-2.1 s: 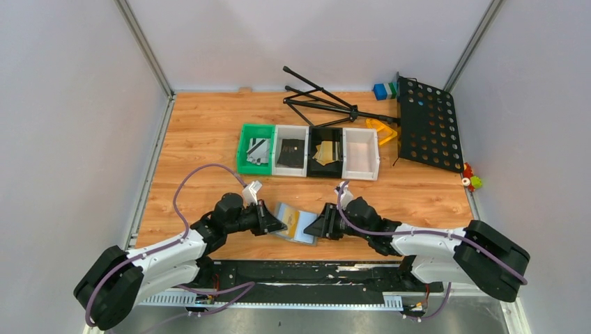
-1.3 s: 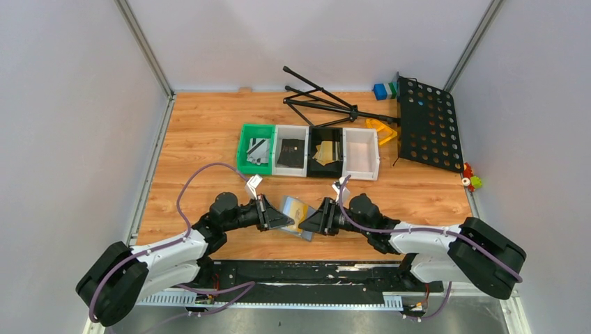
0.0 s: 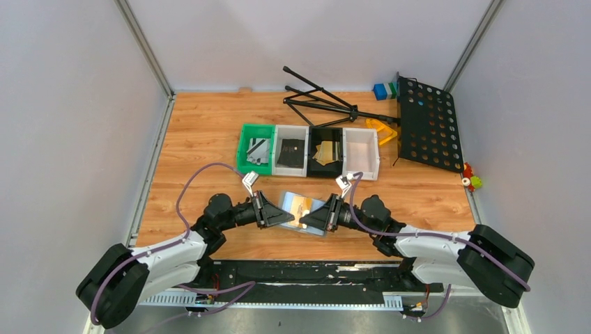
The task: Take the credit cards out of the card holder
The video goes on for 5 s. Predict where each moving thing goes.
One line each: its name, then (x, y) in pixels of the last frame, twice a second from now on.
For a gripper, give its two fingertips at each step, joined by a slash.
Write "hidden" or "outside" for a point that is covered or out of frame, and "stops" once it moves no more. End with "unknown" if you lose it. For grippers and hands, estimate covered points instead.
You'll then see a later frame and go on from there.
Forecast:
grey-blue card holder: (303, 213) (288, 215) (278, 222) (273, 223) (268, 224) (265, 224) (269, 224) (270, 224) (273, 223) (279, 223) (288, 225)
gold credit card: (301, 211) (312, 207) (312, 196) (286, 182) (269, 175) (264, 163) (317, 153) (324, 156) stops
robot's left gripper: (293, 216)/(293, 215) (279, 214)/(279, 214) (268, 224)/(268, 224) (261, 226)/(261, 226) (255, 229)/(255, 229) (253, 229)/(253, 229) (256, 228)/(256, 228) (258, 227)/(258, 227) (260, 227)/(260, 227) (267, 226)/(267, 226) (278, 227)/(278, 227)
robot's right gripper: (300, 218)/(300, 218) (315, 219)/(315, 219) (312, 204)/(312, 204) (286, 188)/(287, 188) (269, 181)/(269, 181) (265, 167)/(266, 167) (316, 159)/(316, 159) (327, 160)/(327, 161) (325, 150)/(333, 152) (328, 169)/(341, 169) (308, 215)/(317, 213)

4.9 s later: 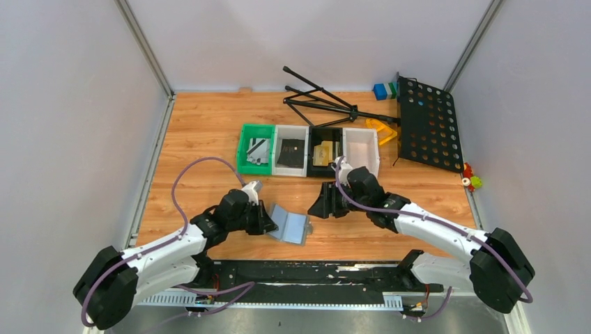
robot's left gripper: (277, 227)/(277, 227) (282, 224)/(282, 224) (282, 221)/(282, 221) (282, 220)/(285, 220) (280, 217)/(284, 216) (280, 218)/(284, 217) (283, 218)/(286, 218) (277, 224)/(286, 223) (278, 222)/(285, 221) (278, 224)/(285, 223) (278, 225)/(282, 225)
robot's right gripper: (309, 211)/(318, 209) (303, 224)/(310, 223) (303, 232)/(303, 232) (302, 232)/(303, 232) (302, 232)/(302, 232) (300, 233)/(301, 232) (299, 232)/(300, 232) (289, 221)/(289, 221) stops

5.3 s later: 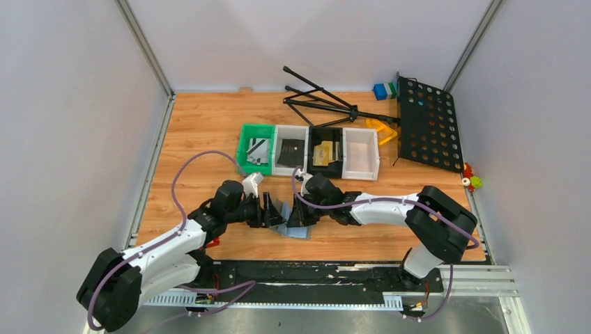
robot's left gripper: (275, 221)/(286, 221) (278, 220)/(288, 220) (283, 219)/(292, 219) (292, 223)/(298, 223) (300, 222)/(305, 223) (301, 227)/(306, 228) (283, 218)/(295, 220) (250, 190)/(272, 196) (212, 172)/(238, 172) (193, 174)/(217, 170) (200, 165)/(224, 165)
robot's right gripper: (287, 225)/(288, 225) (288, 220)/(290, 220) (313, 221)/(316, 221) (319, 223)/(329, 222) (323, 221)/(330, 221) (324, 221)/(330, 221) (320, 221)/(332, 221) (344, 186)/(371, 182) (392, 173)/(420, 178) (391, 172)/(419, 175) (388, 168)/(415, 170)

